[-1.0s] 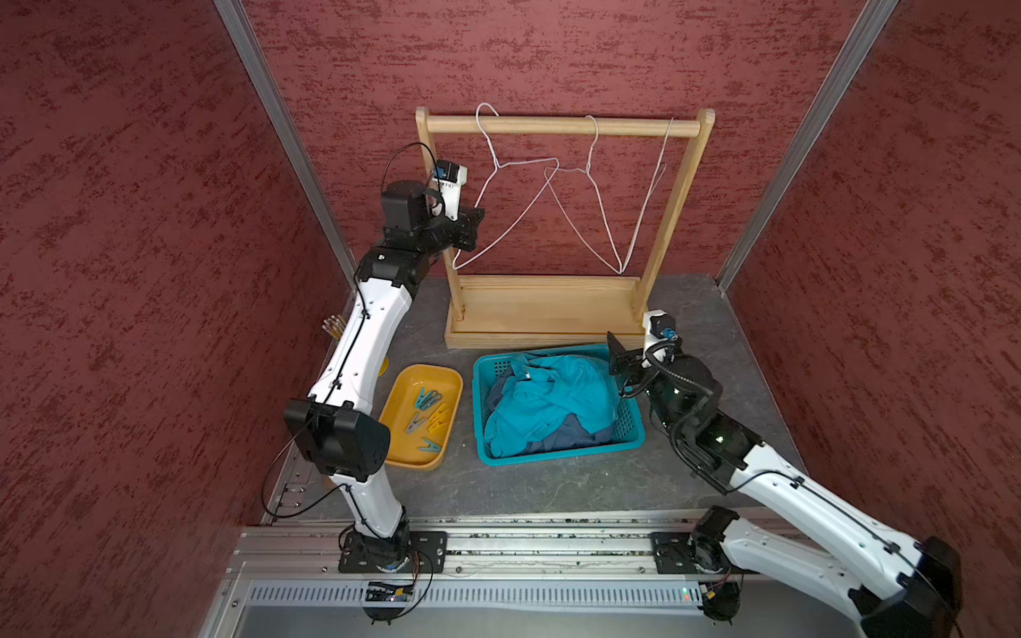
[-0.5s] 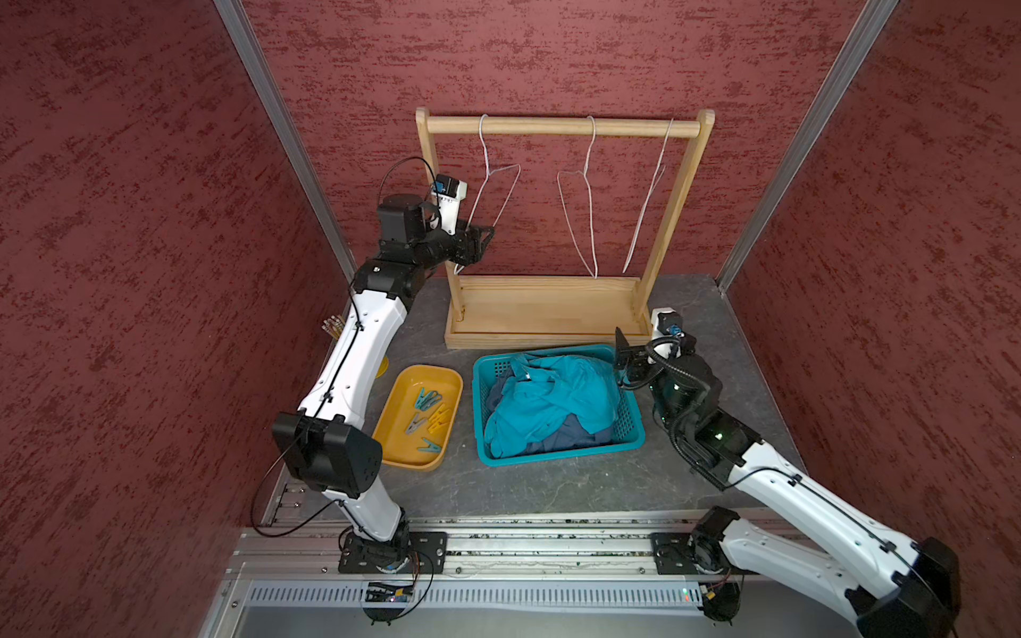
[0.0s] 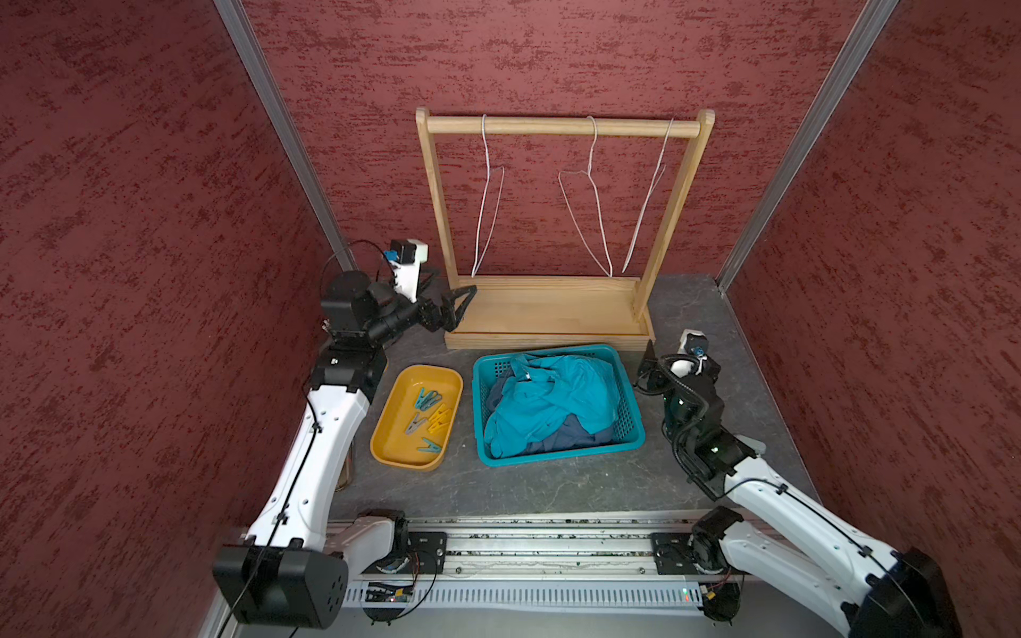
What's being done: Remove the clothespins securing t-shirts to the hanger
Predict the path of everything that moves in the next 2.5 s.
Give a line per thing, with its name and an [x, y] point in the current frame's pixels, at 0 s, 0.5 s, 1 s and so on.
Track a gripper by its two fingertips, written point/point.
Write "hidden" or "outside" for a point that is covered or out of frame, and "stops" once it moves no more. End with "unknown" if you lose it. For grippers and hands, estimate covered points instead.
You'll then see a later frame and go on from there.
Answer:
robot's left gripper: [440, 268]/[474, 287] [419, 347]/[451, 343] [415, 356]/[453, 358] [399, 358]/[437, 357] stops
robot's right gripper: [651, 342]/[697, 349] [679, 357]/[722, 372] [681, 355]/[723, 368] [677, 358]/[718, 368] stops

